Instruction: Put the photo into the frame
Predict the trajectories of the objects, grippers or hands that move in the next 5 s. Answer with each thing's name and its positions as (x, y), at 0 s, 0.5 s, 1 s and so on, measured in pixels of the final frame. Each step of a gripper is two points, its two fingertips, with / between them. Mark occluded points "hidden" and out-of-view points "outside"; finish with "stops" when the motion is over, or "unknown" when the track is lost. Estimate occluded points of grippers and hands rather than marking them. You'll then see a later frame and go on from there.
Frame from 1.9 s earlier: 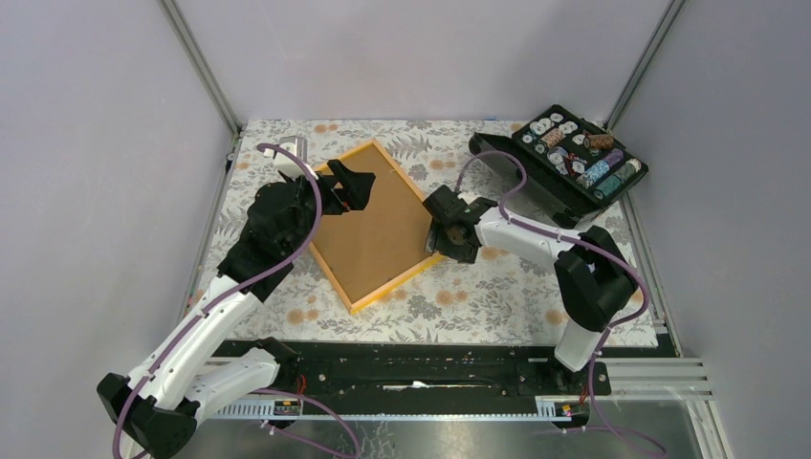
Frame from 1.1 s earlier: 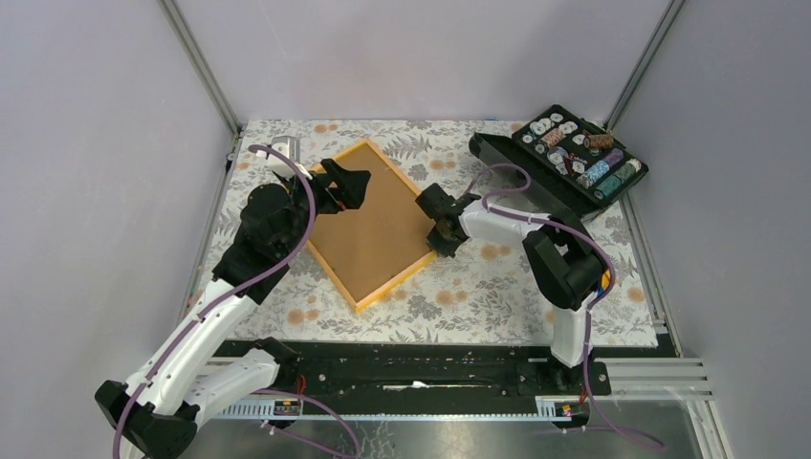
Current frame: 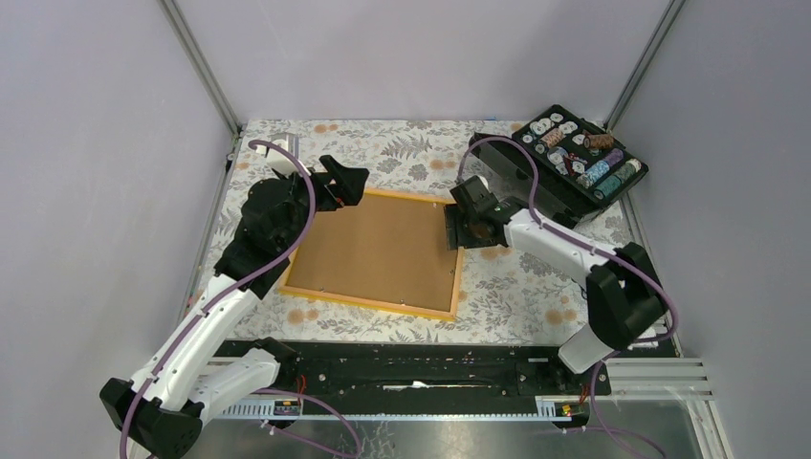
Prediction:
yellow picture frame: (380, 247) (380, 247) (380, 247) (380, 247) (382, 246) (391, 239) (400, 238) (398, 245) (391, 247) (386, 234) (370, 193)
robot's left gripper: (333, 173)/(366, 169) (336, 171)/(369, 172) (348, 163)/(379, 173) (364, 218)/(390, 224) (395, 285)/(423, 300) (401, 293)/(430, 313) (416, 286)/(438, 319) (405, 271)/(419, 298) (402, 276)/(403, 282) (395, 263)/(398, 269) (371, 202)/(379, 208)
robot's right gripper: (452, 245)/(476, 242) (450, 266)/(483, 262) (460, 269)/(492, 274) (452, 284)/(480, 290) (450, 295)/(459, 298) (466, 290)/(466, 290) (483, 279)/(484, 279) (483, 279)/(483, 279) (481, 276)/(481, 276) (480, 226)/(516, 227) (510, 230)/(547, 231)

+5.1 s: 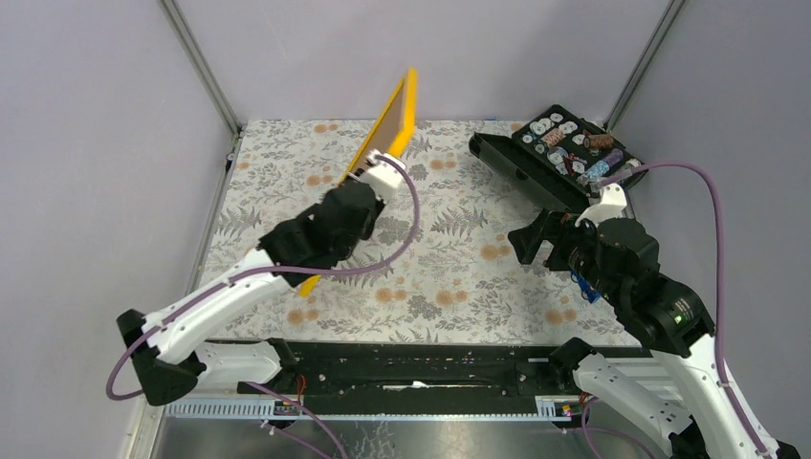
yellow picture frame: (367, 185) (391, 176) (343, 206) (338, 219) (334, 228) (331, 233) (330, 232) (328, 236) (326, 243) (374, 254) (416, 261)
robot's left gripper: (366, 194)/(374, 199) (369, 178)/(377, 179) (311, 210)/(314, 205) (303, 235)/(304, 230) (302, 250)/(302, 243) (297, 259)/(297, 251) (284, 296)/(289, 260) (251, 265)/(269, 230) (296, 213)/(318, 196) (321, 198)/(347, 189) (356, 187)/(386, 188)
robot's right gripper: (510, 232)/(546, 233) (506, 235)/(543, 237) (504, 238)/(541, 241) (493, 245)/(528, 248) (448, 264)/(476, 276) (408, 252)/(429, 272) (401, 255)/(402, 256) (392, 257)/(398, 260) (390, 265)/(396, 268) (454, 267)/(462, 267) (500, 277)/(508, 279)

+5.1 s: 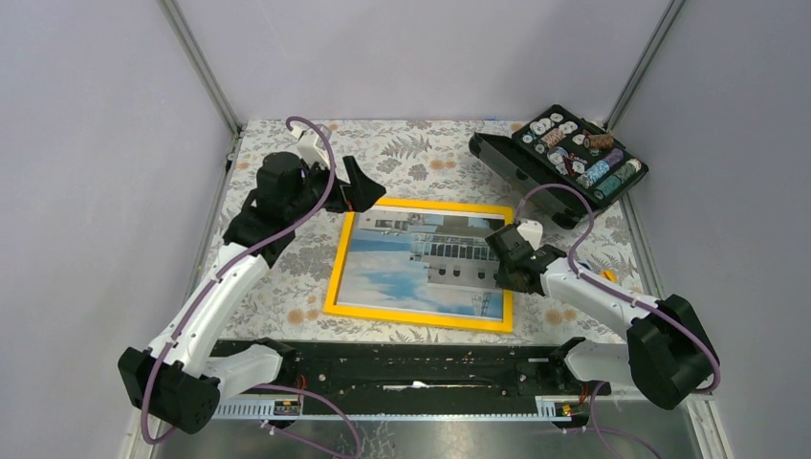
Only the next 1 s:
robot's left gripper: (355, 187)/(385, 188) (344, 185)/(375, 190) (308, 149)/(339, 153)
robot's right gripper: (505, 280)/(513, 282) (492, 247)/(529, 253) (552, 205)/(595, 201)

